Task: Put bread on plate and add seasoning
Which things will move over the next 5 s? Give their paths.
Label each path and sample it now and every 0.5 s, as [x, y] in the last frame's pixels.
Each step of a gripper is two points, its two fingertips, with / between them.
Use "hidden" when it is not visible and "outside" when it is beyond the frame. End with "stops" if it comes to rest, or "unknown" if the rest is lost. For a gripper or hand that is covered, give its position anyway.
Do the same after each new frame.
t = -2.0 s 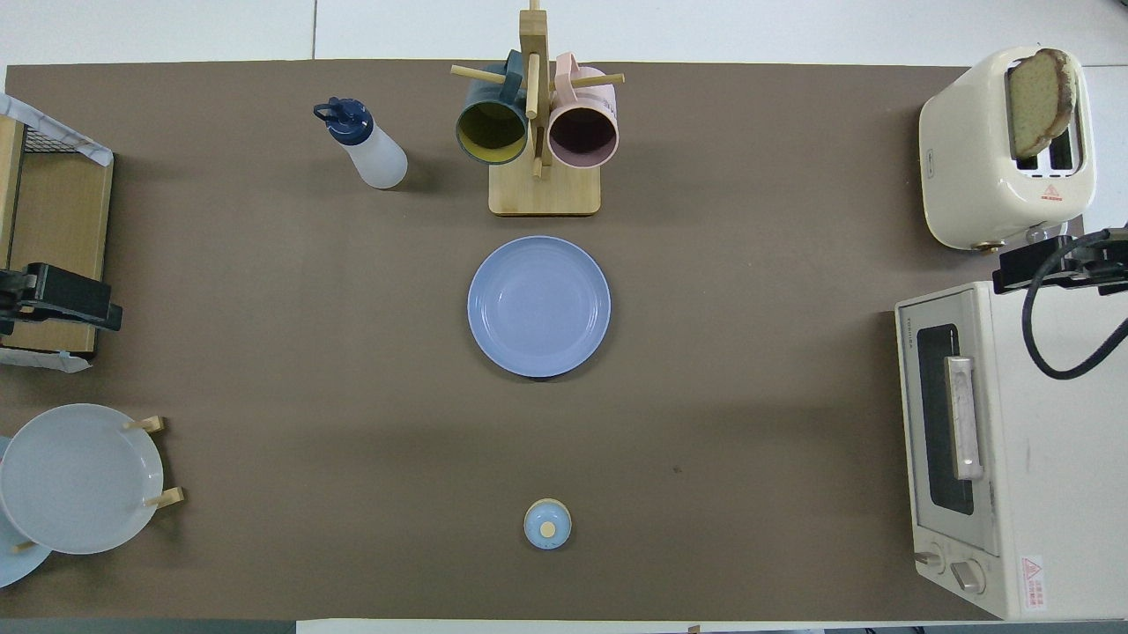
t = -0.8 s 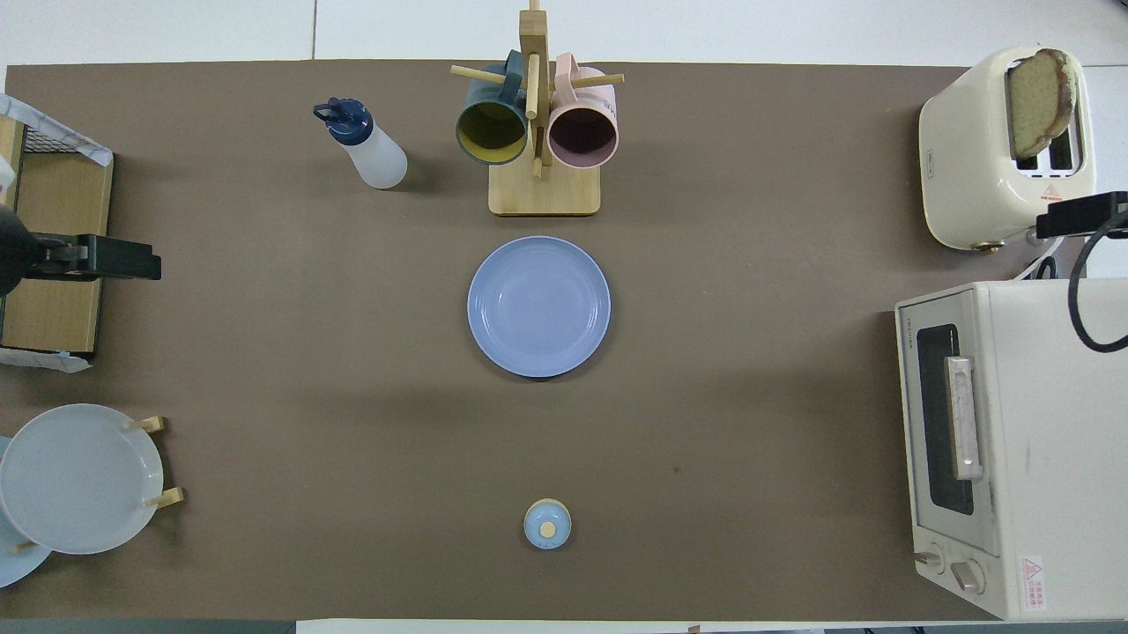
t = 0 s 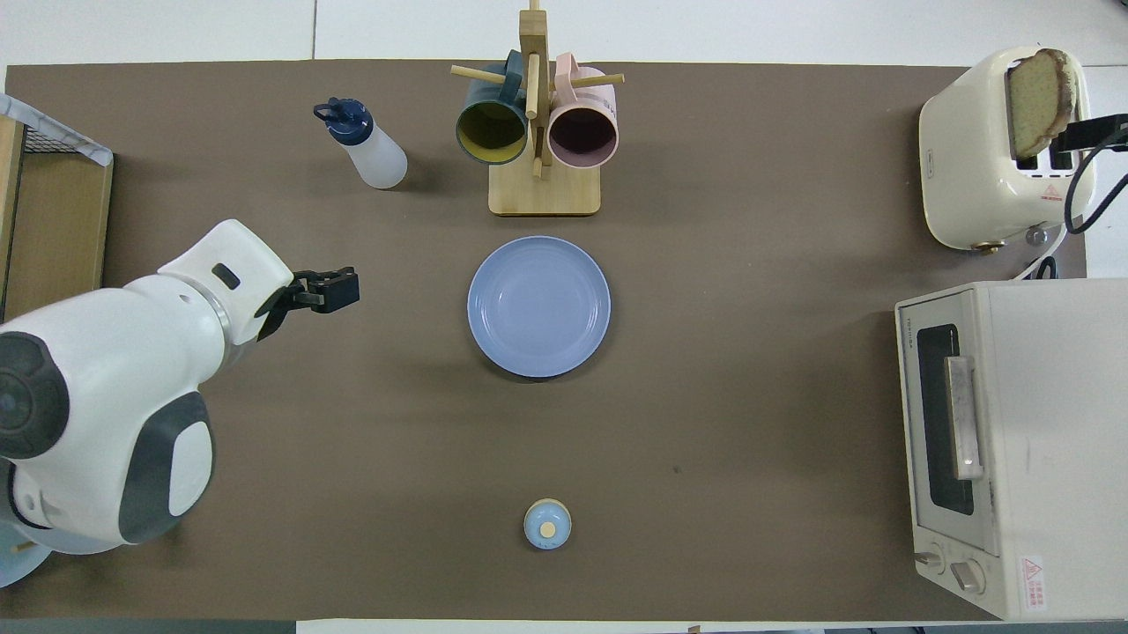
slice of bread: [1036, 106] [1036, 106] [1036, 106] [1040, 108] [956, 160] [776, 254] [612, 295] [518, 305] [506, 310] stops
robot's left gripper: [346, 271]/[271, 269] [391, 281]/[325, 275] [409, 272]/[346, 266] [405, 228]/[343, 225] [403, 196]/[341, 196] [409, 178]/[347, 181] [407, 151]/[344, 156] [394, 141]/[332, 146] [395, 136]/[333, 141] [397, 139]/[335, 144] [386, 137]/[352, 140]
robot's right gripper: outside/[1065, 139] [1115, 107]/[1035, 112] [1076, 98]/[1029, 111] [1057, 110]/[1048, 114] [991, 139]/[985, 144] [788, 251]/[781, 254] [604, 312]/[598, 313] [525, 308]/[519, 308] stops

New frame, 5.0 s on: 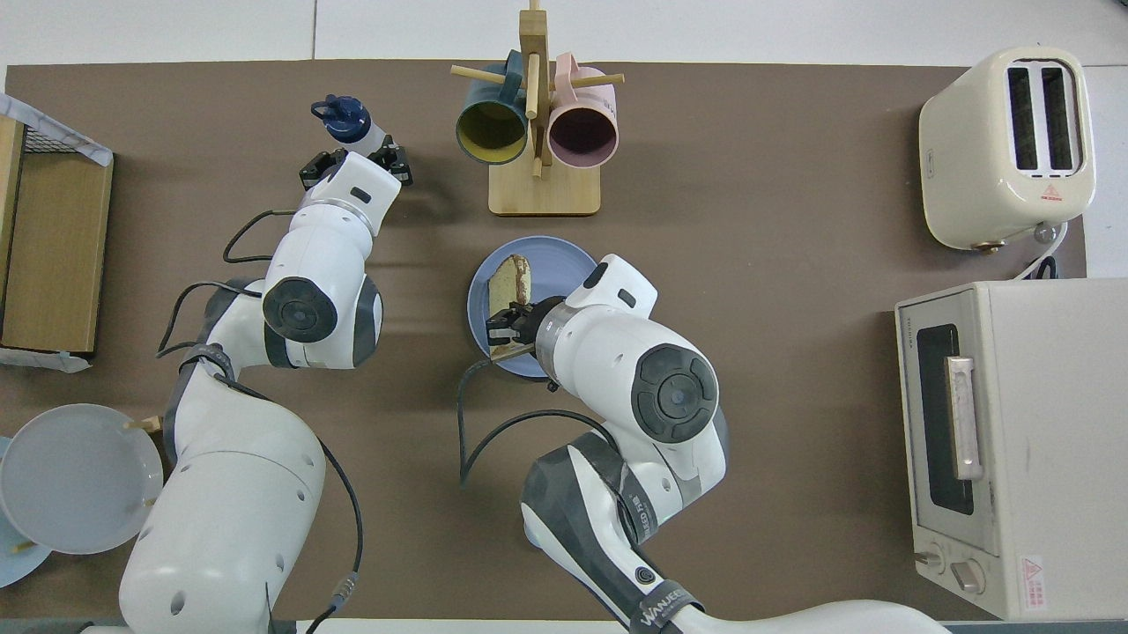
slice of bread: [508, 306] [520, 298] [534, 296] [548, 299] [550, 299] [550, 299] [550, 299] hidden hidden hidden hidden
white seasoning bottle with blue cap: [363, 143] [340, 123] [314, 96] [303, 127] [315, 211] [360, 284] [384, 322] [393, 336] [397, 342] stops
robot's left gripper: [386, 137]/[352, 140] [363, 118]/[330, 122] [338, 95]/[304, 95] [323, 144]/[289, 130] [325, 240]/[301, 212] [376, 318]/[364, 283] [381, 359]/[376, 322] [388, 370]/[385, 333] [390, 371]/[386, 334] stops
robot's right gripper: [519, 307]/[514, 308] [535, 299]/[527, 300] [571, 289]/[522, 295] [604, 271]/[534, 279] [600, 264]/[523, 269] [583, 274]/[502, 262] [548, 296]/[485, 279] [494, 309]/[446, 299] [466, 310]/[437, 304] stops

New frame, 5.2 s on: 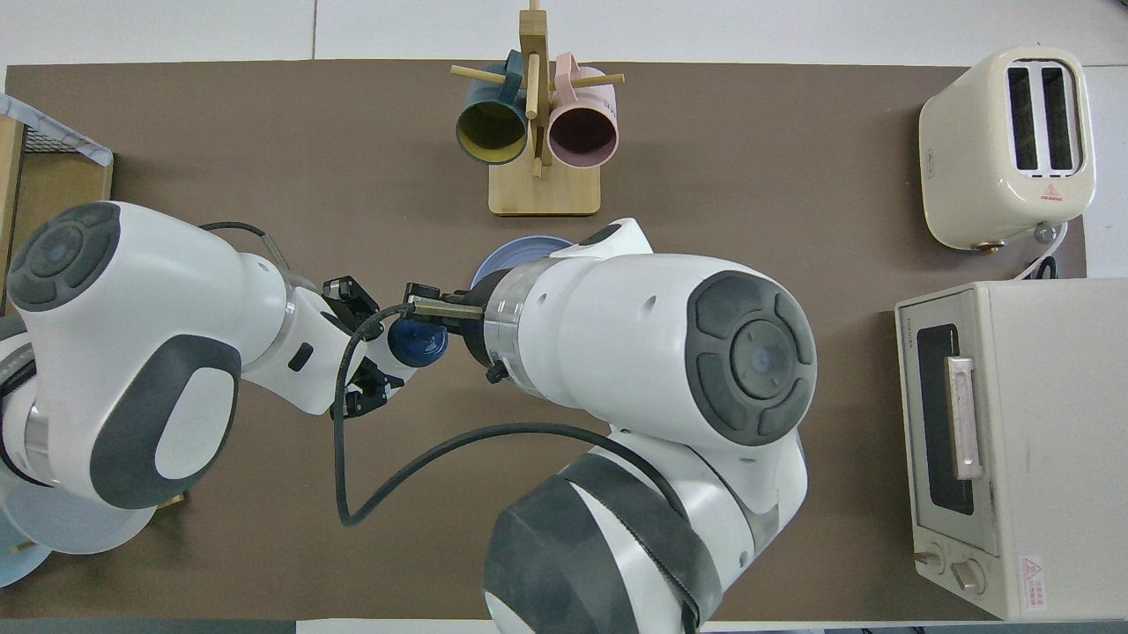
white seasoning bottle with blue cap: [398, 349] [400, 348] [401, 346] [404, 342] [404, 344] [405, 345] [416, 341] [447, 331] [470, 330] [461, 331] [446, 326]
robot's left gripper: [393, 378]/[390, 342] [394, 379]/[391, 343] [396, 377]/[392, 341] [396, 373]/[392, 336] [396, 375]/[392, 338] [396, 376]/[392, 340] [397, 369]/[393, 332] [426, 355]/[422, 317] [430, 345]/[428, 308] stops
robot's right gripper: [459, 312]/[435, 307] [449, 308]/[444, 307] [454, 302]/[451, 302] [463, 292]/[460, 291] [466, 283]/[463, 282] [475, 272]/[471, 269] [663, 252]/[597, 236] [1004, 267]/[908, 258] outside/[1047, 303] outside/[1068, 324] outside/[1054, 315]

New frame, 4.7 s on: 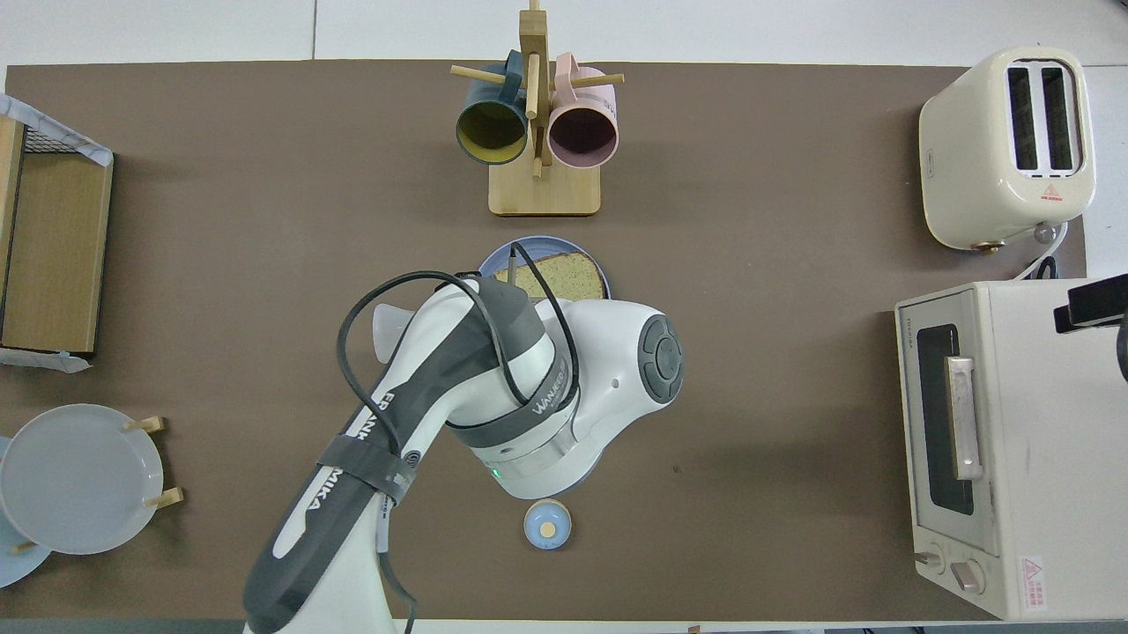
white seasoning bottle with blue cap: [451, 331] [443, 323] [434, 317] [430, 312] [437, 291] [416, 264] [415, 257] [439, 271] [424, 261] [442, 274] [450, 278]
robot's left gripper: [428, 344]/[425, 310] [418, 334]/[418, 300] [408, 327]/[410, 292] [406, 335]/[410, 299] [415, 301]/[421, 267] [389, 269]/[398, 235] [395, 266]/[407, 233] [433, 287]/[446, 255] [395, 264]/[407, 232] [425, 282]/[438, 251] [437, 292]/[450, 261]
robot's right gripper: outside/[1064, 319] outside/[1054, 314] outside/[1062, 314] outside/[1056, 316] outside/[1028, 315] stops

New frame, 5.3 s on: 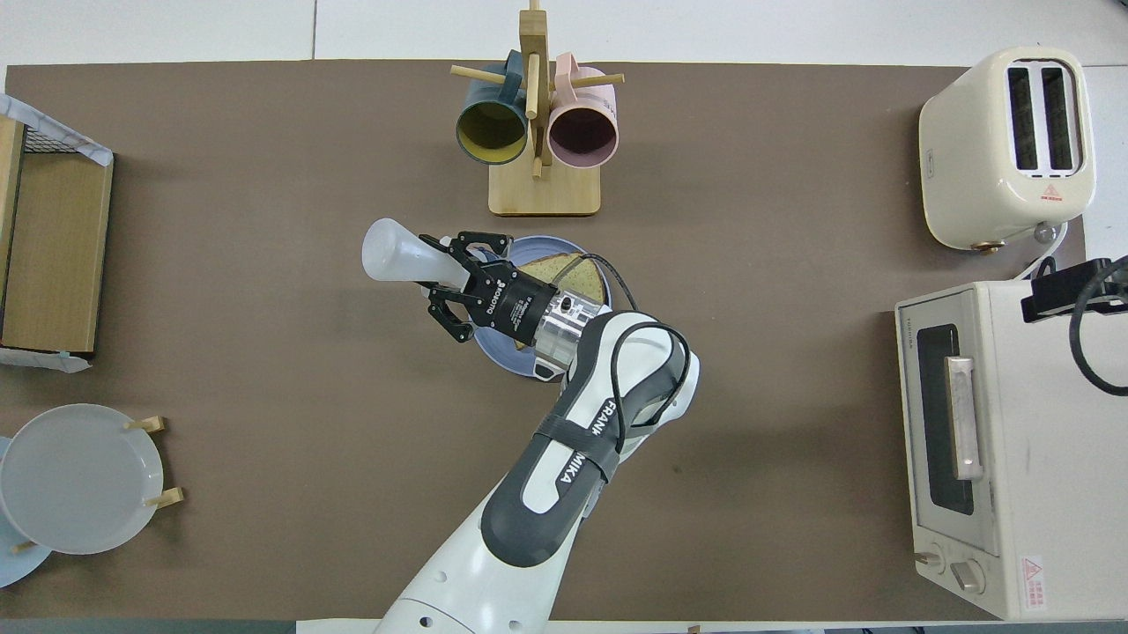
white seasoning bottle with blue cap: [428, 261] [446, 271] [458, 289] [431, 272] [389, 243] [368, 198] [357, 175] [340, 170] [345, 168] [360, 166] [366, 149]
robot's left gripper: [407, 269]/[419, 238] [425, 280]/[438, 249] [443, 302]/[455, 271] [403, 278]/[409, 243] [379, 265]/[375, 228] [336, 230]/[318, 195] [341, 209]/[315, 182] [355, 189]/[323, 174] [362, 179]/[329, 173] [391, 170]/[360, 168] [392, 147]/[362, 144]

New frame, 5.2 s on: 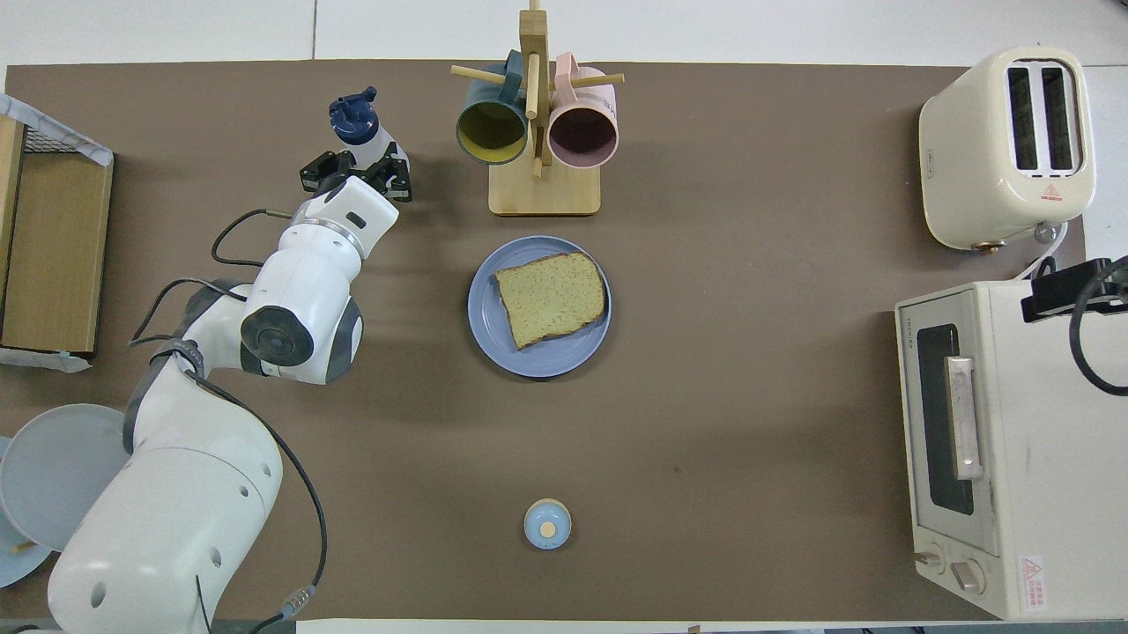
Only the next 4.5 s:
robot's left gripper: [390, 143]/[360, 140] [393, 146]/[363, 142] [397, 148]/[358, 142] [406, 156]/[343, 146] [402, 164]/[340, 155] [389, 191]/[325, 183] [421, 237]/[358, 229] [456, 274]/[391, 263] [436, 281]/[363, 271] [404, 270]/[321, 261]

